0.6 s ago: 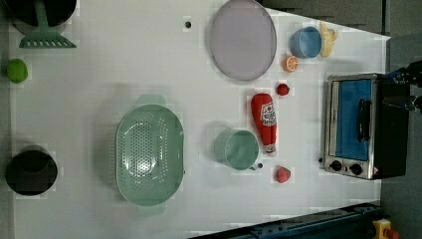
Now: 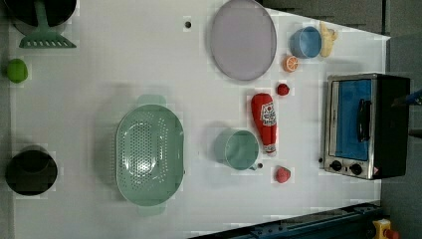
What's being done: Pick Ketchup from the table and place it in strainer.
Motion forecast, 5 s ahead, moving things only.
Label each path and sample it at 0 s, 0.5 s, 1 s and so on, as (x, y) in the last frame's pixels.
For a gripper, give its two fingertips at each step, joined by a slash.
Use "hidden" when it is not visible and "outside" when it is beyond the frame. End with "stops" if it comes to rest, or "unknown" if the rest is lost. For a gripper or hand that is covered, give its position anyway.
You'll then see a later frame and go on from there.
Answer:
red ketchup bottle: (265, 121) (265, 121) (265, 121) (265, 121) (265, 121) (267, 121) (271, 121) (304, 122) (305, 122) (229, 144) (162, 156)
robot gripper: (392, 104)/(409, 133) (342, 108)/(358, 117) (305, 112)/(321, 111) (288, 118)/(303, 116) (270, 123)/(285, 122) (260, 127)/(274, 126) (262, 129)/(276, 128) (293, 129)/(308, 128) (288, 129)/(305, 130) (212, 150)/(230, 150) (150, 159)/(171, 159)

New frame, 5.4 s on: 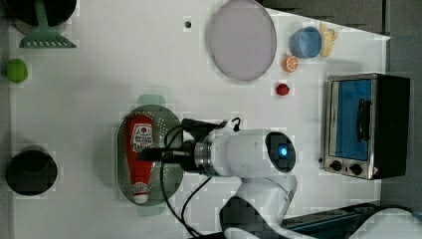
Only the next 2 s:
robot gripper: (138, 155)/(162, 156) (217, 123)/(241, 137) (293, 100)/(316, 125) (361, 105)/(377, 136) (397, 108)/(408, 142)

